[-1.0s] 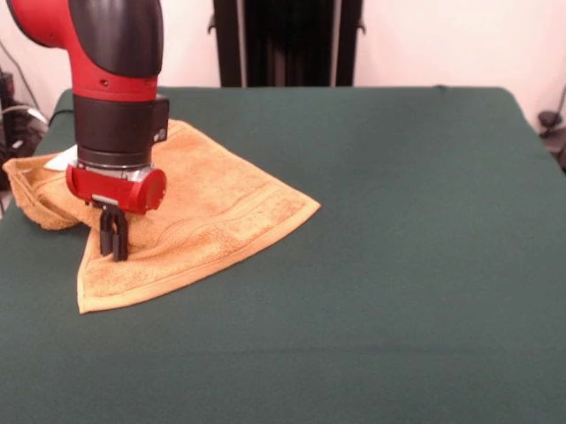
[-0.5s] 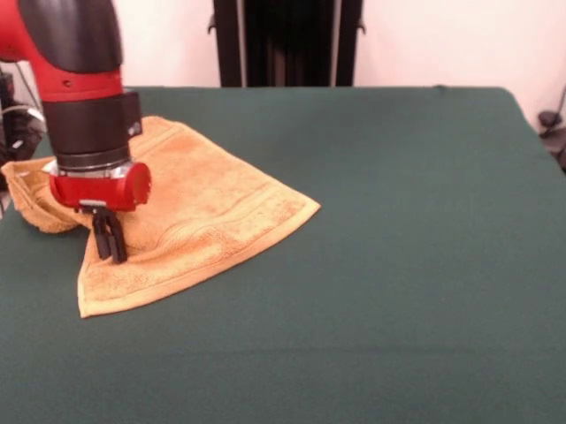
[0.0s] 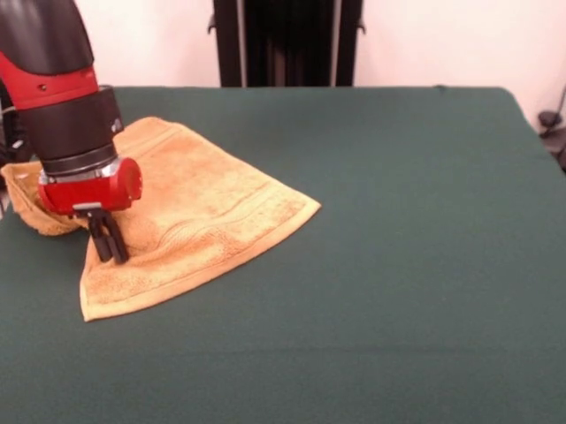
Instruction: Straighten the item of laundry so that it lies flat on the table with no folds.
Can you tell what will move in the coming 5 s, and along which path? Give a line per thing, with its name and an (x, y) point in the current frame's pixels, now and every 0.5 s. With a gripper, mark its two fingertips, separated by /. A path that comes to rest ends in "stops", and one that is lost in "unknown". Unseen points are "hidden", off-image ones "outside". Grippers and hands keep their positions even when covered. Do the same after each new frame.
orange towel: (163, 212) (169, 216) (178, 224) (176, 224) (174, 222) (172, 223) (171, 224) (170, 223) (171, 226) (170, 230) (170, 232)
gripper: (122, 263)/(122, 263) (139, 268)/(139, 268) (170, 277)/(170, 277) (170, 267)/(170, 267) (166, 249)/(166, 249) (178, 249)/(178, 249) (195, 254)/(195, 254) (240, 263)/(240, 263) (250, 283)/(250, 283) (280, 281)/(249, 295) (282, 289)/(248, 303)

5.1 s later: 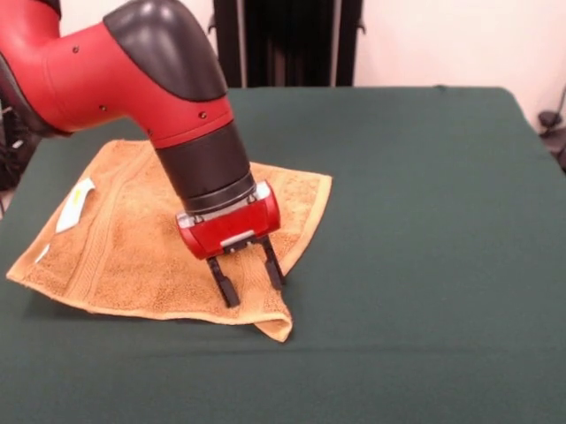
gripper: (282, 290)/(248, 303) (241, 278)/(205, 289) (117, 230)/(78, 235) outside outside outside outside outside outside outside outside

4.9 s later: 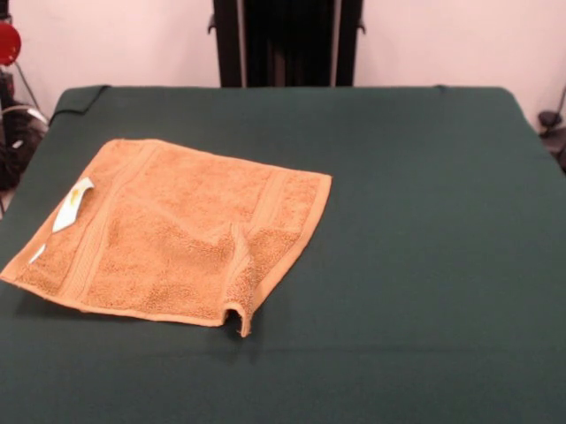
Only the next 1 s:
gripper: outside (2, 140)/outside (12, 146)/(6, 131)

